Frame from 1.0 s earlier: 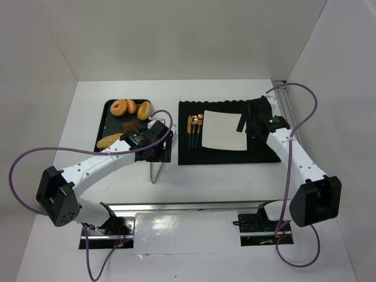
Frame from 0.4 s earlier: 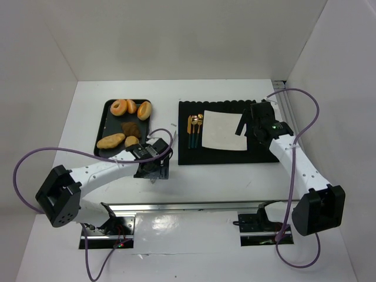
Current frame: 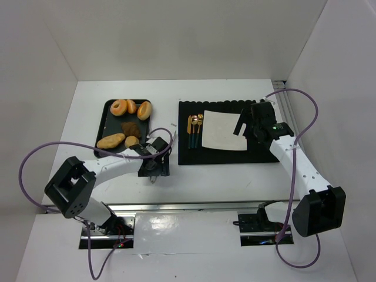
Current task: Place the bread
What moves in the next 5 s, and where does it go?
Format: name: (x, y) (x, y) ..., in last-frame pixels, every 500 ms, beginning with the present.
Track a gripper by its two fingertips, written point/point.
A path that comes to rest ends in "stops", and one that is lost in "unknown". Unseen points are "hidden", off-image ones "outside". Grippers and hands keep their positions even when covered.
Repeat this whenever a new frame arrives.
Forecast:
long oval bread loaf: (110, 141) (110, 141) (110, 141) (110, 141) (110, 141) (110, 141) (110, 141) (110, 141) (110, 141) (110, 138) (106, 126)
metal tongs: (159, 155) (161, 152) (162, 147) (159, 145) (135, 134) (114, 143) (107, 150) (109, 149) (110, 148) (109, 147) (104, 140)
robot's left gripper: (148, 175)/(164, 174) (154, 160)/(169, 160) (154, 153)/(170, 152) (160, 148)/(162, 148) (129, 133)/(136, 131) (110, 149)/(118, 145) (102, 158)/(110, 149) (106, 157)/(112, 147) (106, 159)/(112, 148) (109, 155)/(113, 147) (108, 148)/(110, 144)
robot's right gripper: (237, 131)/(256, 138) (236, 131)/(256, 139) (234, 132)/(253, 139) (232, 132)/(252, 139) (230, 130)/(249, 137) (230, 121)/(249, 128) stops

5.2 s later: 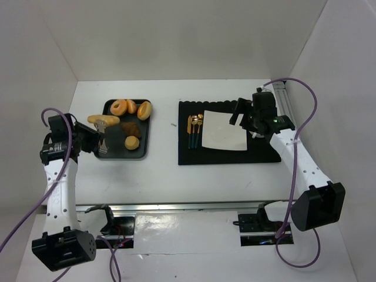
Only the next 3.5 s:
long oval bread loaf: (103, 120) (171, 99) (205, 114) (226, 126) stops
metal tongs: (102, 136) (150, 116) (182, 124) (204, 130) (185, 125) (166, 123) (161, 156) (160, 157)
robot's left gripper: (102, 139)/(105, 135) (144, 121)/(148, 119) (196, 131)/(200, 130) (199, 134)/(206, 133) (193, 129)/(201, 129) (162, 124)/(169, 124) (153, 153)/(170, 156) (141, 124)/(162, 123)
robot's right gripper: (231, 120)/(250, 126) (238, 116)/(257, 123) (260, 106)/(281, 117) (260, 109)/(280, 120) (258, 109)/(278, 120) (252, 110)/(272, 120) (247, 112)/(266, 122) (245, 117)/(265, 126)

